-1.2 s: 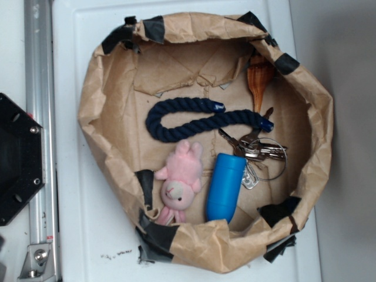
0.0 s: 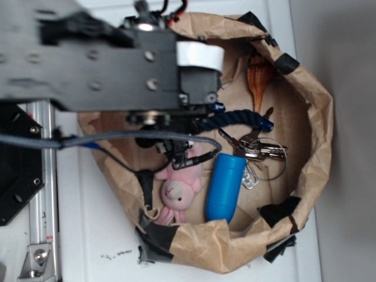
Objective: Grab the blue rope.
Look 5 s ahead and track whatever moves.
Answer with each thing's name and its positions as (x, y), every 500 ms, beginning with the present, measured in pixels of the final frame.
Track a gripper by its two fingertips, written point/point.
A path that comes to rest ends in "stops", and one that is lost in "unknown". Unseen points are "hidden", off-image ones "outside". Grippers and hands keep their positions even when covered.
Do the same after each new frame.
dark blue rope: (201, 120) (201, 120) (201, 120) (202, 121) (201, 118) (201, 113) (199, 111) (196, 118) stops
pink plush bunny: (180, 182) (180, 182) (182, 182) (188, 184) (188, 182) (187, 182) stops
black robot gripper: (179, 154)/(176, 82) (171, 140)/(178, 77) (174, 134)/(187, 75) (192, 139)/(206, 80) (192, 135)/(206, 84) (190, 132)/(201, 95) (189, 121)/(195, 98) (188, 106)/(191, 87) (191, 118)/(195, 87) (204, 148)/(213, 95) (214, 158)/(234, 101)

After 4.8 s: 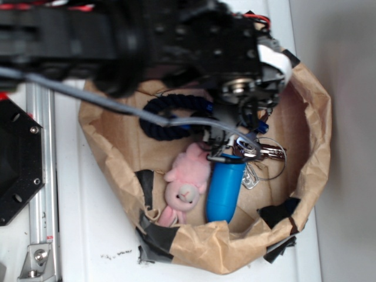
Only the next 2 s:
dark blue rope: (196, 118) (196, 118) (196, 116) (193, 109) (188, 100)
blue plastic bottle: (225, 189) (219, 196) (219, 192) (226, 196) (228, 197)
black robot gripper: (216, 155)/(230, 97) (213, 160)/(239, 105) (219, 156)/(242, 103) (219, 148)/(235, 109) (216, 141)/(226, 113)

